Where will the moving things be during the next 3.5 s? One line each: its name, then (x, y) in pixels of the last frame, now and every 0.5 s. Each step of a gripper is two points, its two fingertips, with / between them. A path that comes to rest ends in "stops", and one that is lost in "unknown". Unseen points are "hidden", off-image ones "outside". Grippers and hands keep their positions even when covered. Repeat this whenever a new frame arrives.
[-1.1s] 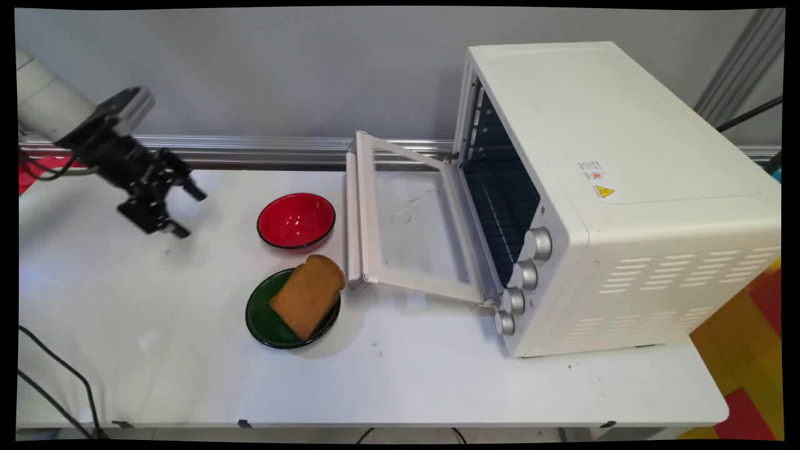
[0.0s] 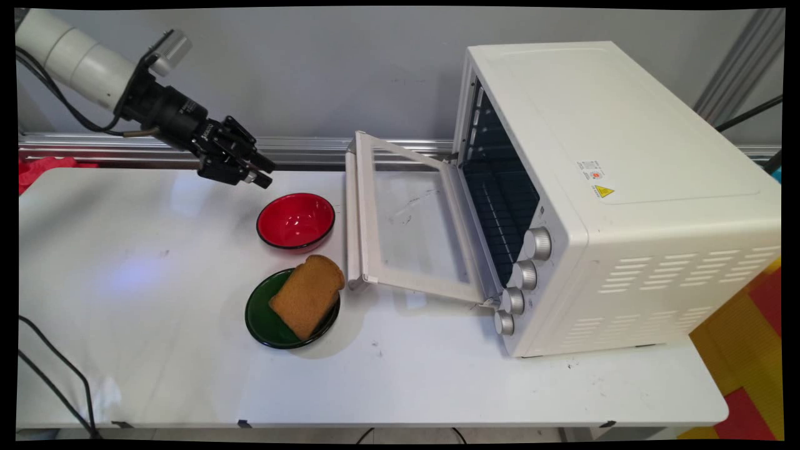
white oven door with glass window: (411, 219) (411, 219) (411, 219) (411, 219) (412, 217) (417, 211) (431, 199) (445, 187)
black robot gripper: (271, 167)/(268, 184) (284, 180)/(280, 186) (308, 199)/(304, 205) (335, 212)/(332, 218) (353, 212)/(349, 218) (363, 201)/(359, 208) (378, 178)/(374, 184) (393, 154)/(389, 160)

